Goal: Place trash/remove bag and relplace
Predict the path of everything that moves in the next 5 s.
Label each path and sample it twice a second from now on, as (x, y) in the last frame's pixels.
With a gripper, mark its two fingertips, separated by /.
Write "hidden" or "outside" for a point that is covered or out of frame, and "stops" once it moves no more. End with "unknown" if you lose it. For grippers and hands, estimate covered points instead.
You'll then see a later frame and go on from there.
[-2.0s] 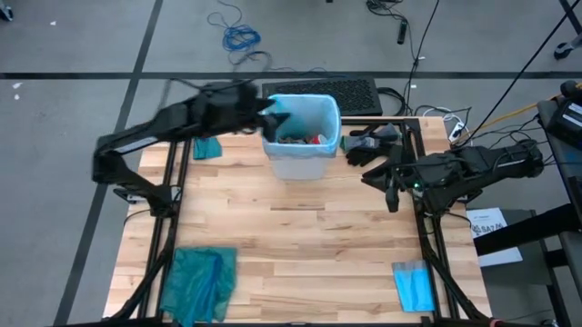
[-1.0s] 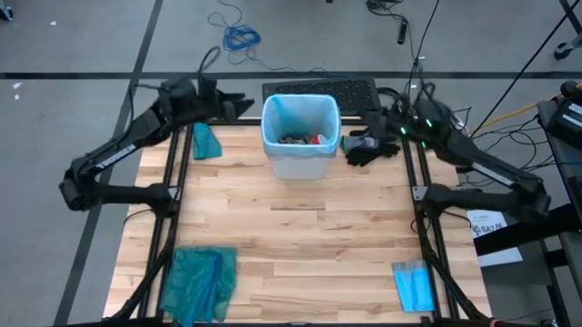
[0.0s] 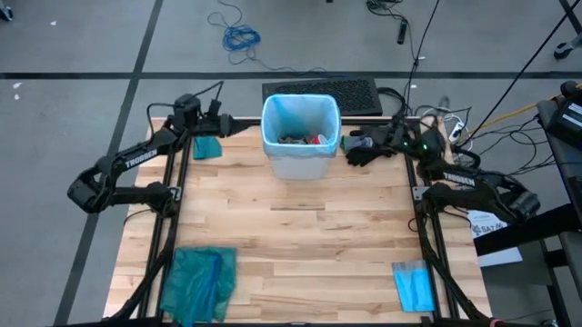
robot's left gripper: (249, 128)/(252, 125) (252, 131)/(252, 126) (255, 133)/(255, 128) (259, 132)/(259, 127) (265, 126)/(263, 121) (263, 120)/(262, 120) (261, 111)/(261, 111) (265, 121)/(265, 121) (264, 137)/(264, 137) (267, 132)/(267, 132) (267, 137)/(267, 137)
robot's right gripper: (361, 126)/(360, 127) (357, 126)/(356, 127) (352, 126)/(351, 126) (353, 123)/(352, 123) (353, 122)/(352, 122) (353, 122)/(352, 122) (352, 124)/(351, 124) (342, 134)/(342, 134) (332, 131)/(332, 132) stops

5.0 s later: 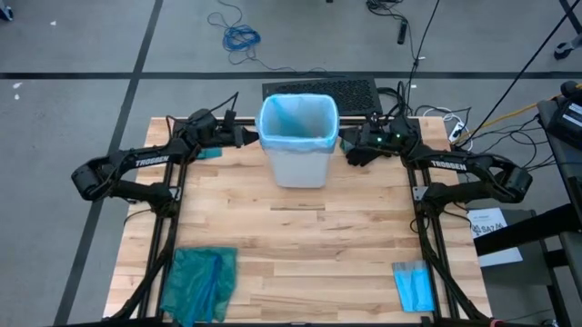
robot's left gripper: (267, 137)/(267, 137) (255, 141)/(256, 141) (256, 137)/(258, 137) (257, 138)/(258, 138) (257, 138)/(258, 138) (256, 138)/(258, 138) (256, 138)/(258, 137) (251, 140)/(250, 138) (253, 141)/(252, 139) (258, 143)/(256, 141) (262, 144)/(260, 142)
robot's right gripper: (333, 131)/(333, 131) (352, 142)/(351, 143) (341, 135)/(339, 136) (336, 132)/(335, 132) (342, 125)/(342, 125) (325, 122)/(325, 122) stops

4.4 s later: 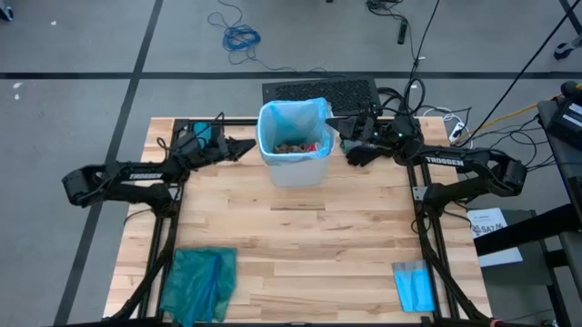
robot's left gripper: (257, 144)/(256, 142) (263, 146)/(261, 144) (261, 142)/(260, 141) (256, 136)/(256, 136) (259, 128)/(259, 128) (267, 126)/(267, 126) (260, 112)/(260, 112) (255, 128)/(255, 128) (238, 138)/(240, 139) (254, 137)/(258, 138) (258, 132)/(258, 132)

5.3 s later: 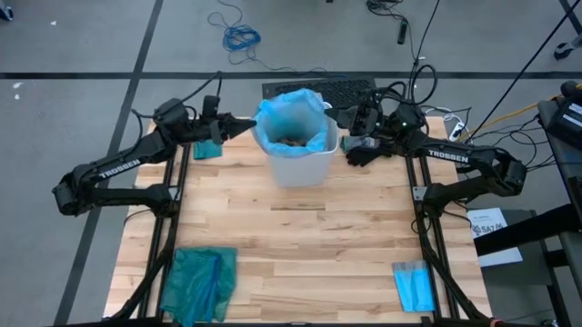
robot's left gripper: (256, 122)/(256, 122) (267, 115)/(267, 115) (260, 116)/(258, 117) (252, 115)/(251, 118) (247, 123)/(246, 124) (237, 131)/(237, 133) (218, 146)/(221, 146) (249, 164)/(249, 164) (276, 166)/(276, 166) (270, 147)/(270, 147) (269, 144)/(269, 144)
robot's right gripper: (325, 110)/(325, 110) (321, 112)/(321, 112) (328, 108)/(324, 107) (340, 98)/(333, 96) (344, 90)/(338, 89) (350, 82)/(346, 82) (352, 85)/(353, 86) (339, 98)/(339, 98) (319, 103)/(319, 103) (325, 125)/(325, 125) (324, 147)/(324, 147)

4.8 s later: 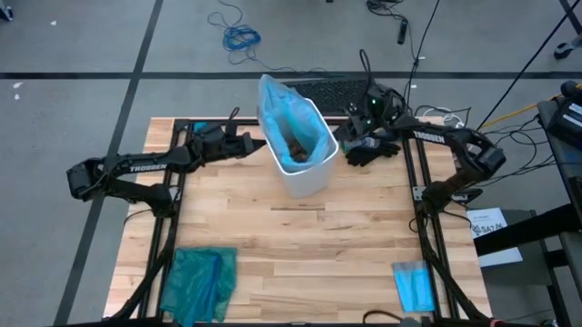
blue drawstring trash bag: (294, 127) (297, 129) (300, 132) (302, 134) (302, 134) (302, 134) (302, 134) (303, 134) (305, 136) (305, 134) (302, 131)
robot's left gripper: (269, 144)/(269, 144) (270, 147)/(270, 147) (257, 135)/(257, 135) (254, 119)/(254, 123) (262, 113)/(263, 119) (264, 116)/(265, 122) (265, 118)/(266, 123) (269, 125)/(269, 125) (263, 104)/(263, 104) (256, 91)/(256, 91) (243, 86)/(243, 86)
robot's right gripper: (325, 139)/(325, 139) (330, 137)/(330, 137) (343, 127)/(343, 127) (344, 125)/(344, 125) (343, 125)/(343, 125) (343, 125)/(343, 125) (343, 125)/(343, 125) (343, 125)/(343, 125) (348, 115)/(348, 115) (350, 134)/(350, 134) (354, 132)/(352, 132)

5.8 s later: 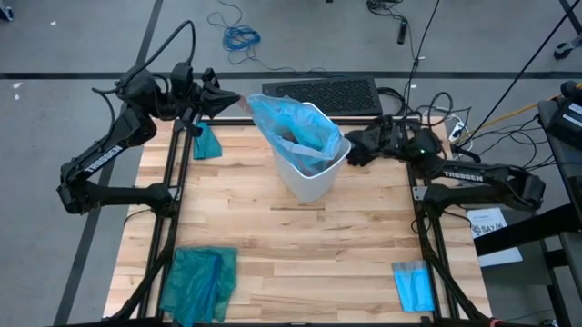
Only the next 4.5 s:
robot's left gripper: (239, 96)/(239, 96) (231, 98)/(231, 98) (231, 101)/(231, 101) (231, 101)/(231, 101) (233, 96)/(233, 96) (266, 98)/(266, 98) (272, 90)/(272, 90) (269, 84)/(269, 84) (269, 82)/(269, 82) (288, 85)/(288, 85)
robot's right gripper: (349, 132)/(344, 134) (343, 137)/(337, 141) (337, 132)/(332, 135) (332, 136)/(332, 136) (346, 103)/(346, 103) (320, 99)/(320, 99) (322, 87)/(322, 87) (324, 75)/(324, 75) (324, 75)/(324, 75) (314, 83)/(314, 83)

